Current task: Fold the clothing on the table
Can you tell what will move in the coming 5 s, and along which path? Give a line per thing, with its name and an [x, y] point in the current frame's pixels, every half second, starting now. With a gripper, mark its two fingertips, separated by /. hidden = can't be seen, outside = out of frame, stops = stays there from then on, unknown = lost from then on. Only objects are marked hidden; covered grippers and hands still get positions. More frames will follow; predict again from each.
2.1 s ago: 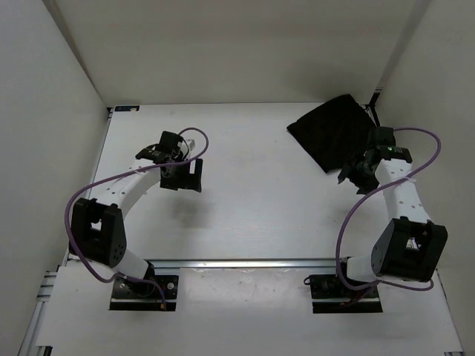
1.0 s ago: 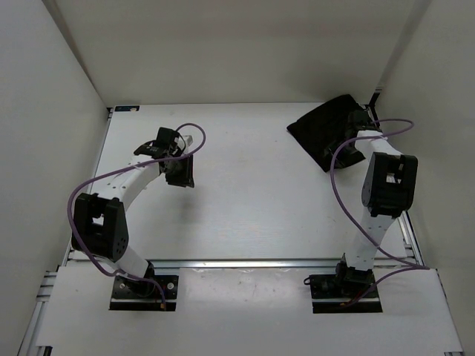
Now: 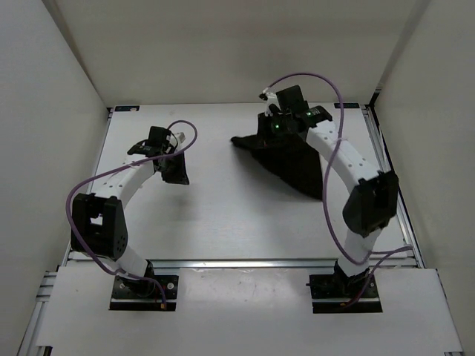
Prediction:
black cloth: [290, 158] [231, 207] [228, 210] [234, 204] [243, 193] [246, 191] [246, 191] [246, 191] [247, 191] [250, 192] [252, 192]
robot's left gripper: [187, 183]/[188, 182] [190, 186]/[192, 186] [203, 192]/[203, 192] [199, 192]/[199, 192] [203, 196]/[203, 196] [202, 195]/[202, 195] [182, 209]/[192, 208] [187, 211]/[197, 210] [194, 215]/[203, 212] [208, 220]/[208, 220] [215, 225]/[215, 225]
robot's right gripper: [256, 147]/[256, 147] [285, 188]/[293, 190] [269, 217]/[269, 217] [288, 192]/[288, 192] [288, 166]/[288, 166] [282, 149]/[290, 150] [282, 209]/[291, 213] [279, 214]/[288, 219] [279, 216]/[287, 221] [274, 222]/[282, 227] [282, 240]/[289, 245]

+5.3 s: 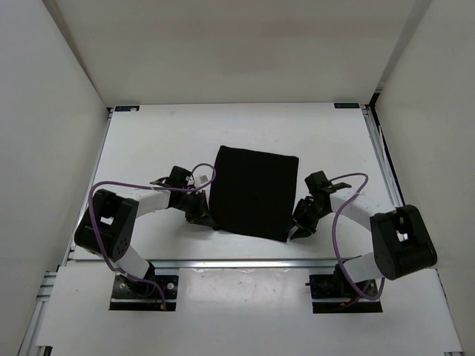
black cloth: [254, 193] [254, 193] [260, 173] [256, 185] [263, 155] [269, 134] [257, 167] [265, 196] [272, 160] [275, 166] [276, 168]
robot's left gripper: [215, 225]/[215, 225] [215, 225]/[215, 225] [210, 194]/[210, 194] [213, 206]/[213, 206] [216, 127]/[216, 127] [226, 111]/[226, 111] [208, 122]/[208, 122] [214, 165]/[214, 165] [232, 132]/[232, 132] [241, 180]/[241, 180] [246, 186]/[248, 185]
robot's right gripper: [285, 232]/[291, 237] [281, 236]/[283, 237] [307, 194]/[307, 194] [296, 215]/[296, 215] [313, 140]/[313, 140] [315, 120]/[315, 120] [311, 156]/[311, 156] [303, 160]/[303, 160] [305, 129]/[305, 129] [308, 165]/[308, 165] [310, 166]/[315, 167]

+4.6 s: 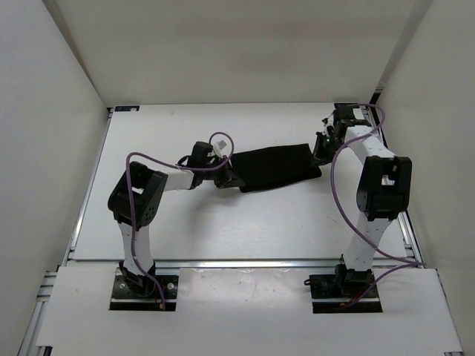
black cloth: [275, 168] [276, 168] [276, 168] [268, 167] [257, 166] [251, 165] [252, 168] [252, 169] stops
robot's left gripper: [244, 183]/[244, 183] [246, 188]/[250, 186] [240, 158]/[241, 158] [251, 178]/[251, 178] [228, 172]/[228, 172] [223, 171]/[223, 171] [224, 176]/[224, 176] [224, 177]/[224, 177] [224, 179]/[224, 179] [223, 181]/[223, 181] [222, 183]/[222, 183]
robot's right gripper: [309, 166]/[309, 166] [312, 167]/[318, 169] [317, 153]/[322, 155] [312, 154]/[318, 156] [304, 171]/[309, 173] [289, 148]/[294, 150] [288, 157]/[291, 159] [287, 155]/[289, 157] [287, 158]/[287, 158] [291, 150]/[291, 150] [298, 145]/[303, 149]

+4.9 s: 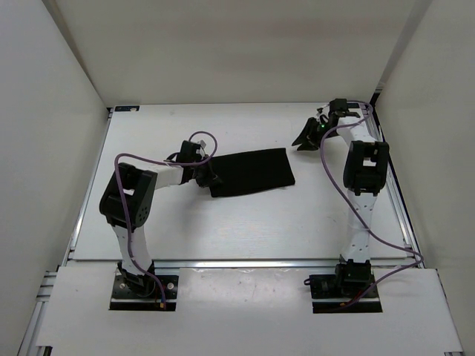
black cloth: [251, 172] [249, 174] [247, 174] [248, 175] [260, 171] [265, 168] [269, 165] [278, 155] [261, 159] [260, 160] [258, 161]
robot's left gripper: [222, 183]/[222, 183] [221, 184]/[221, 184] [220, 186]/[220, 186] [220, 186]/[220, 186] [222, 178]/[222, 178] [227, 177]/[227, 177] [233, 176]/[233, 176] [238, 179]/[238, 179] [240, 181]/[240, 181] [235, 182]/[235, 182] [235, 174]/[235, 174]
robot's right gripper: [293, 145]/[298, 149] [290, 160]/[296, 166] [281, 162]/[285, 168] [277, 167]/[277, 167] [294, 166]/[294, 166] [301, 165]/[301, 165] [300, 165]/[300, 165] [305, 138]/[305, 138] [272, 144]/[272, 144] [271, 146]/[271, 146] [262, 147]/[262, 147]

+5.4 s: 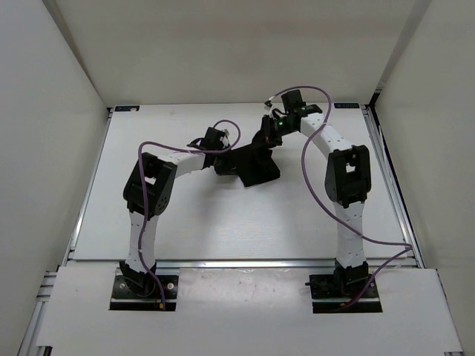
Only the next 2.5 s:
robot's left gripper: [238, 174]/[238, 174] [237, 173]/[237, 173] [214, 164]/[214, 164] [249, 151]/[249, 151] [241, 172]/[241, 172] [200, 158]/[210, 153]
robot's right gripper: [252, 150]/[252, 150] [244, 157]/[248, 160] [264, 139]/[265, 140] [260, 164]/[261, 165] [275, 150]/[276, 151] [296, 151]/[301, 156]

